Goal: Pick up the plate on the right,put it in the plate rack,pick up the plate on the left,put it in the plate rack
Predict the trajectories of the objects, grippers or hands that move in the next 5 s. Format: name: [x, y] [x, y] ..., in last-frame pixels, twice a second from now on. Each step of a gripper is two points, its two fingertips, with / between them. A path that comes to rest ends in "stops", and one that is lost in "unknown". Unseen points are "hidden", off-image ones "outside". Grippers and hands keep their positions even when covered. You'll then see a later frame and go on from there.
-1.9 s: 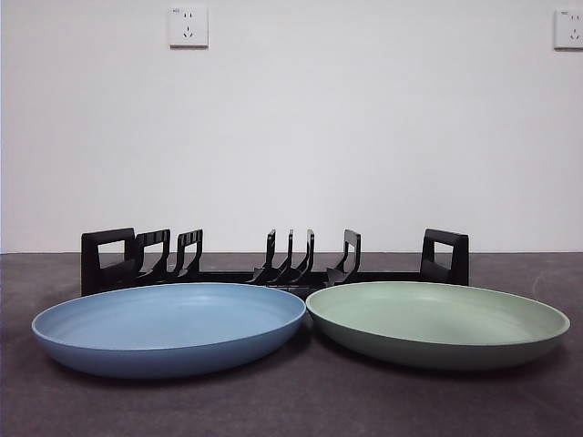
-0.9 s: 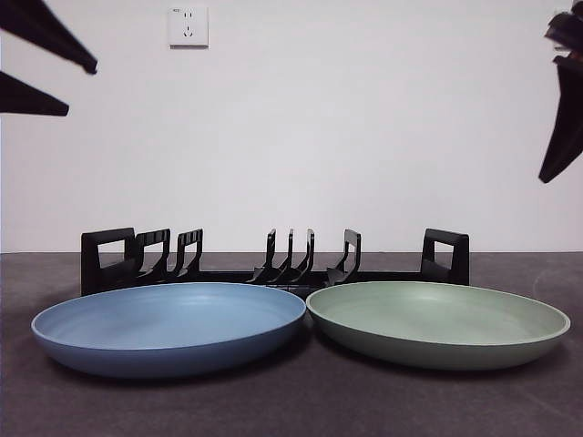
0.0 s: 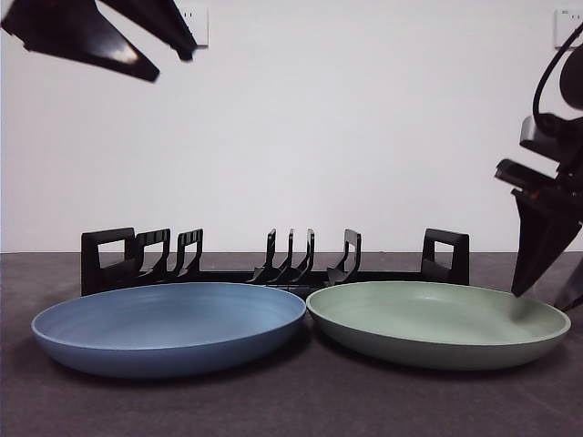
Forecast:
green plate: [437, 324] [437, 324] [441, 301] [438, 249] [411, 200] [381, 189] [372, 180] [325, 168] [270, 26] [187, 83] [172, 159]
left gripper: [189, 56]/[156, 77] [207, 95]/[174, 113] [225, 98]/[197, 111] [260, 100]/[241, 109] [294, 127]/[285, 152] [307, 161]/[304, 207] [316, 175]/[315, 220] [305, 168]/[311, 208] outside [191, 29]/[177, 23] [179, 114]/[167, 111]
right gripper: [516, 294]/[558, 308] [520, 325]/[555, 328] [528, 294]/[542, 300] [527, 232]/[540, 239] [502, 181]/[517, 187] [476, 165]/[493, 173] [473, 151]/[490, 162] [450, 62]/[495, 96] [485, 11]/[533, 35] stops

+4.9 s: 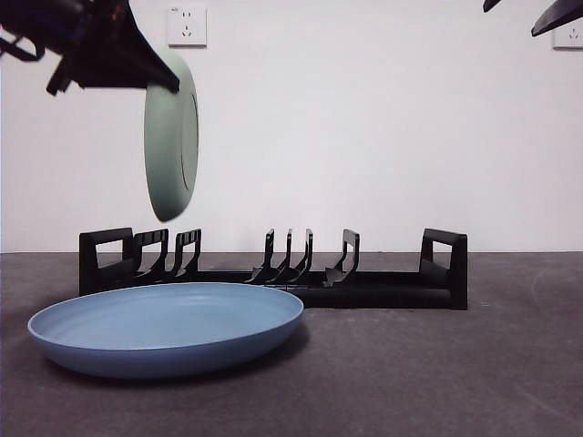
green plate: [171, 134] [173, 179] [174, 194] [174, 204] stops
blue plate: [169, 329] [169, 329] [169, 329] [169, 329] [169, 329] [169, 329] [182, 320] [204, 306] [308, 163] [313, 104] [351, 136]
left gripper: [177, 88]/[164, 86] [181, 138]/[169, 135] [183, 160]/[171, 157] [181, 175]/[160, 187] outside outside outside outside [308, 18]/[290, 35] [375, 156]/[362, 167] [372, 126]/[368, 159]
right gripper: [485, 11]/[533, 35] [485, 11]/[533, 35] [485, 11]/[533, 35] [485, 12]/[533, 36] [422, 46]/[462, 85] [306, 233]/[352, 263] [306, 297]/[333, 315] [330, 303]/[339, 311] [419, 167]/[428, 174] [437, 111]/[447, 124] [456, 83]/[481, 102]

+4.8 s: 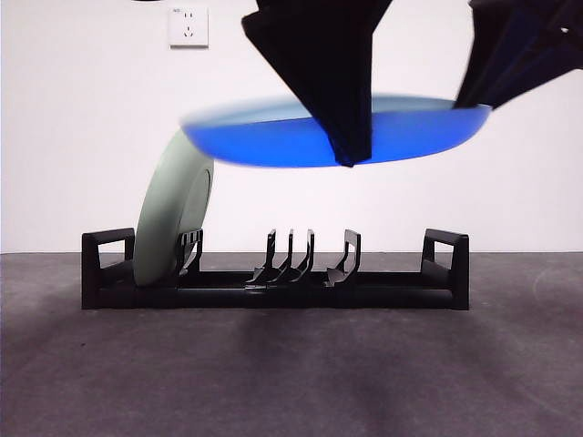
blue plate: [335, 130] [378, 145] [416, 94] [366, 76] [338, 79] [335, 131] [339, 162] [337, 194] [341, 207] [345, 209] [347, 209]
left gripper: [360, 132]/[352, 164] [395, 115]/[396, 148] [444, 43]/[462, 55] [379, 16]/[395, 20] [342, 8]/[355, 7] [342, 74]/[354, 74] [345, 106]/[358, 105] [347, 142]/[361, 141] [352, 166]/[367, 161] [345, 115]/[365, 99] [338, 68]/[361, 46]
right gripper: [455, 108]/[469, 117] [458, 41]/[500, 76] outside outside outside outside outside outside outside outside outside

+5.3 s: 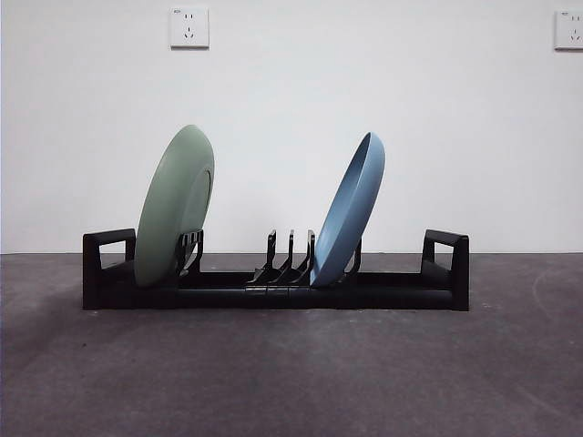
right gripper: outside [541, 53]/[544, 57] [533, 104]/[537, 109] [533, 104]/[537, 109] [533, 104]/[537, 110] [534, 104]/[537, 110] outside outside outside outside outside

